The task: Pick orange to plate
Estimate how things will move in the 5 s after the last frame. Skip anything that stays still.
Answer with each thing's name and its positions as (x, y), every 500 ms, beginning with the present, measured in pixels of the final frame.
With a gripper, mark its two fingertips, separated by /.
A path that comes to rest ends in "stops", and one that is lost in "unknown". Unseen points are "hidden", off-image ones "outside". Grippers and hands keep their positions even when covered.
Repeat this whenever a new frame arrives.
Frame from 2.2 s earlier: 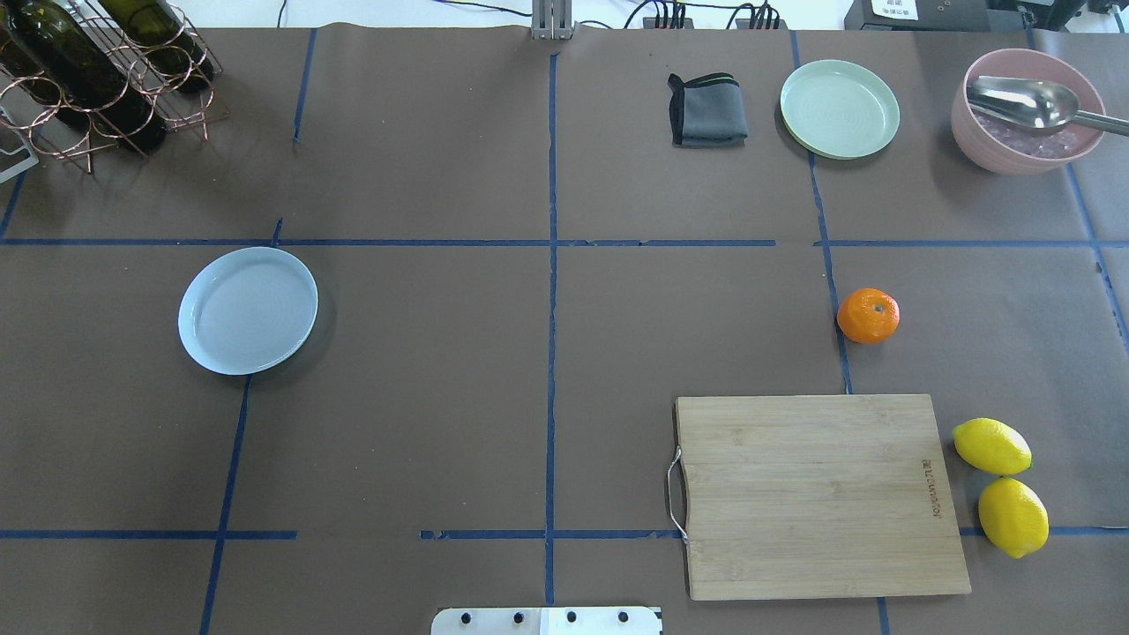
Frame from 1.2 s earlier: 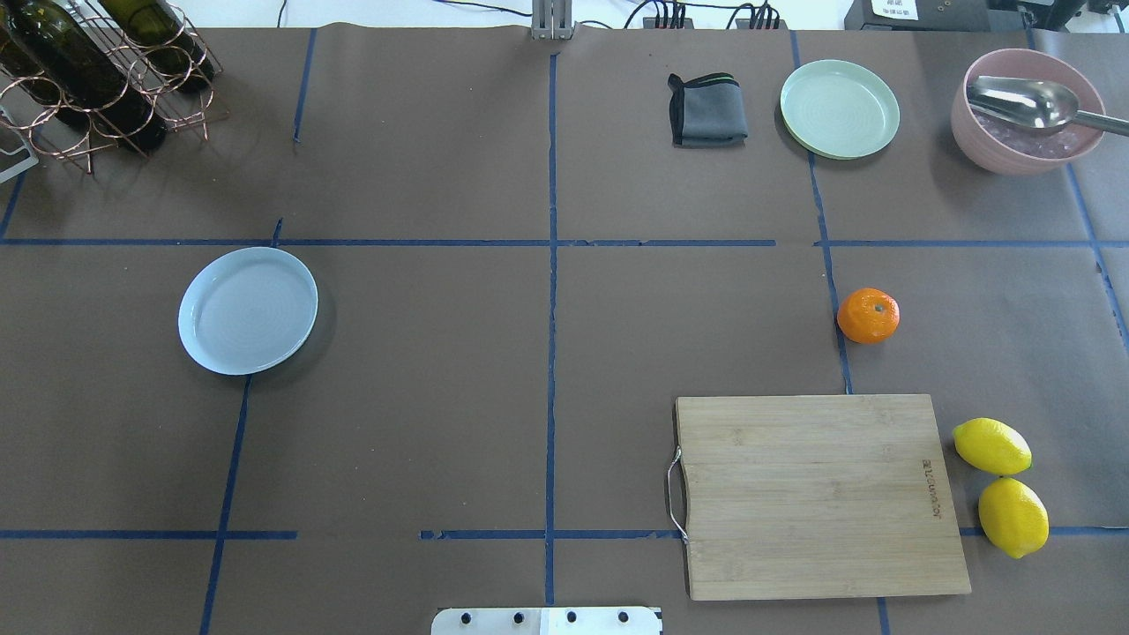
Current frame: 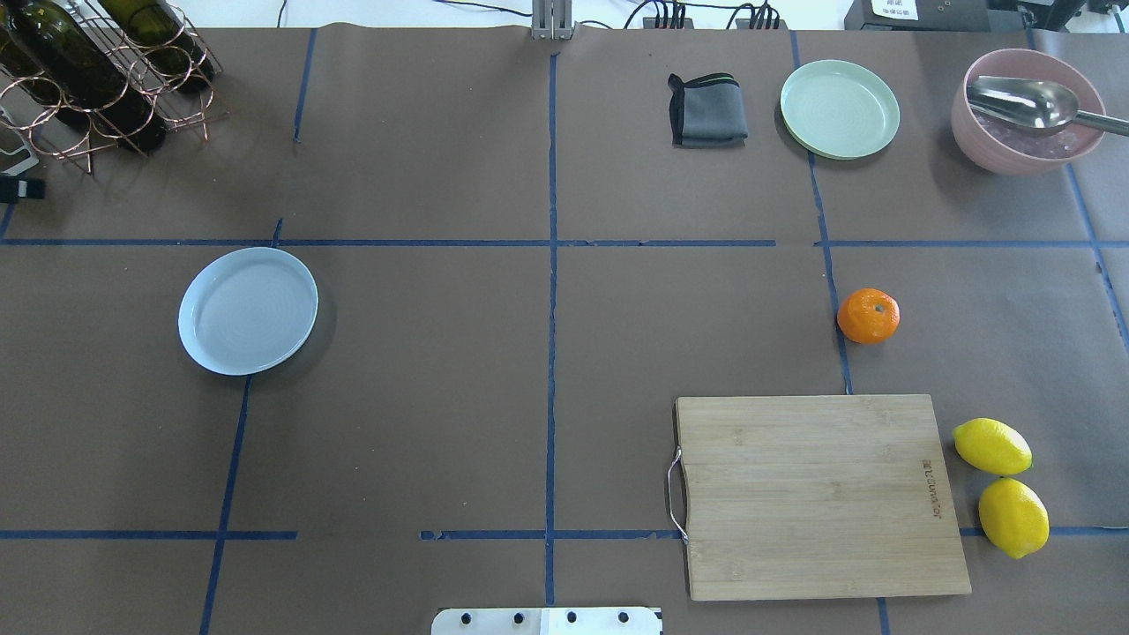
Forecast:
light blue plate: (249, 310) (249, 310) (249, 310) (249, 310) (275, 305) (356, 269) (448, 274) (536, 294) (548, 298) stops
robot's left gripper: outside/(41, 189) (95, 250)/(156, 249) (152, 295)/(194, 290) (170, 314)/(204, 309) (201, 311)/(203, 311) (291, 266)/(293, 266) (419, 273)/(421, 272) (479, 299)/(481, 298) (464, 299)/(492, 294) (310, 240)/(374, 251) outside/(51, 188)

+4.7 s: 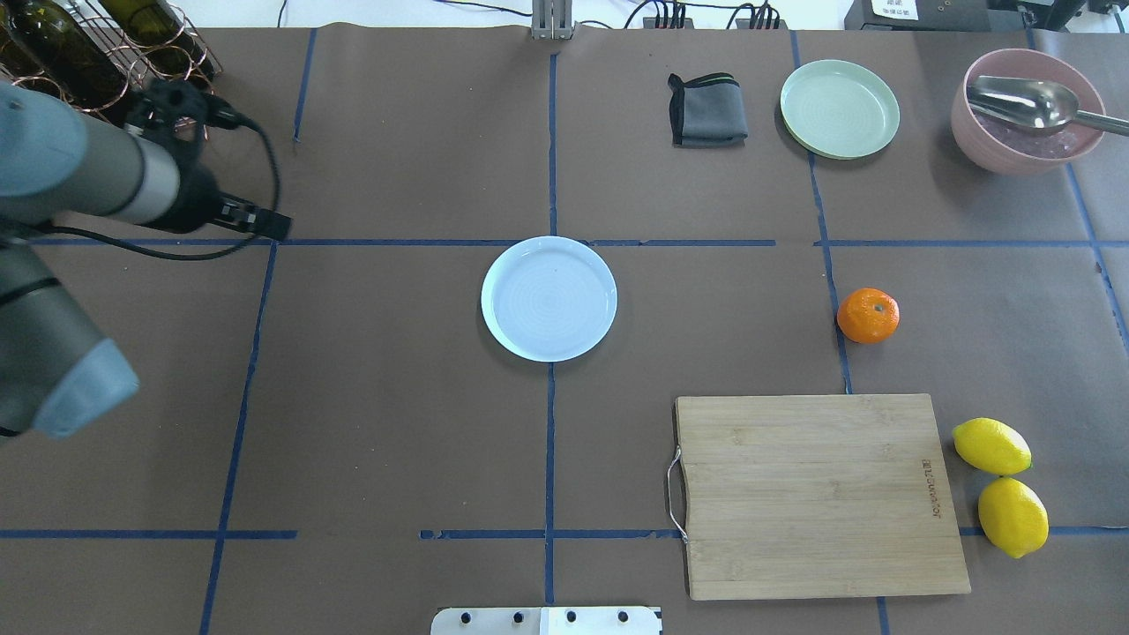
orange: (868, 316) (868, 316) (868, 316) (868, 316) (868, 316) (868, 316) (851, 313) (780, 300) (709, 287) (648, 289) (589, 295)
robot's left gripper: (214, 205)/(279, 228) outside outside outside outside stops
robot's right gripper: outside outside (1033, 181)/(1089, 156) (896, 224)/(957, 203) (836, 276)/(896, 258) (838, 303)/(897, 283) (834, 317)/(892, 296) (830, 318)/(878, 300) (710, 291)/(759, 279) (549, 265)/(600, 260) (527, 290)/(576, 285)

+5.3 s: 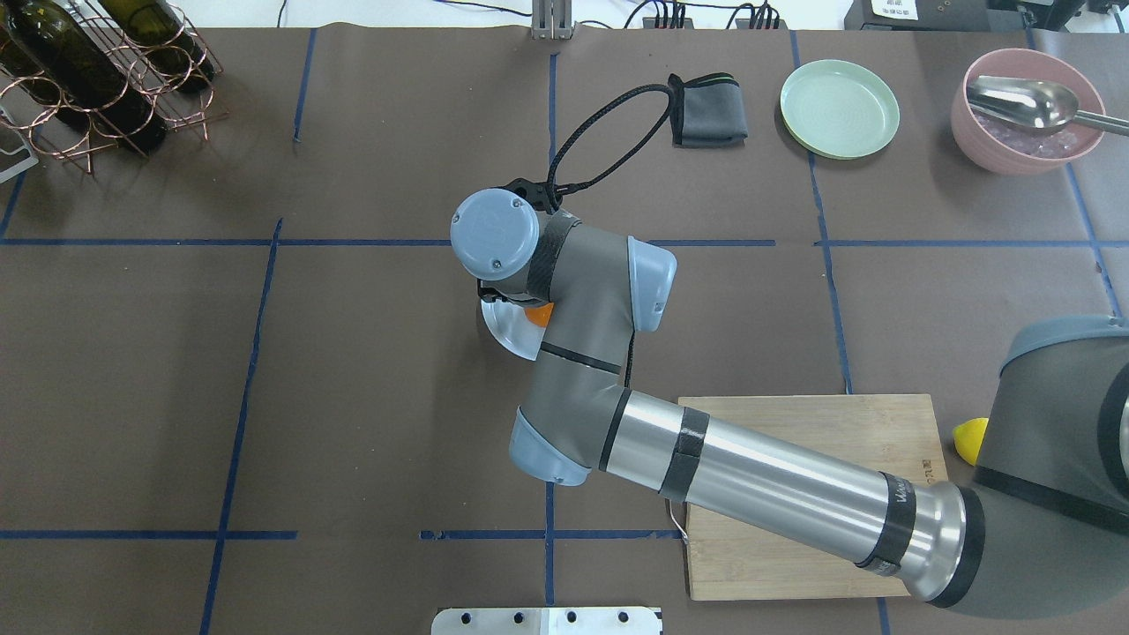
robot's right gripper: (522, 297)/(577, 292) (527, 269)/(589, 263) (670, 170)/(737, 152) (919, 122)/(981, 89) outside outside outside stops

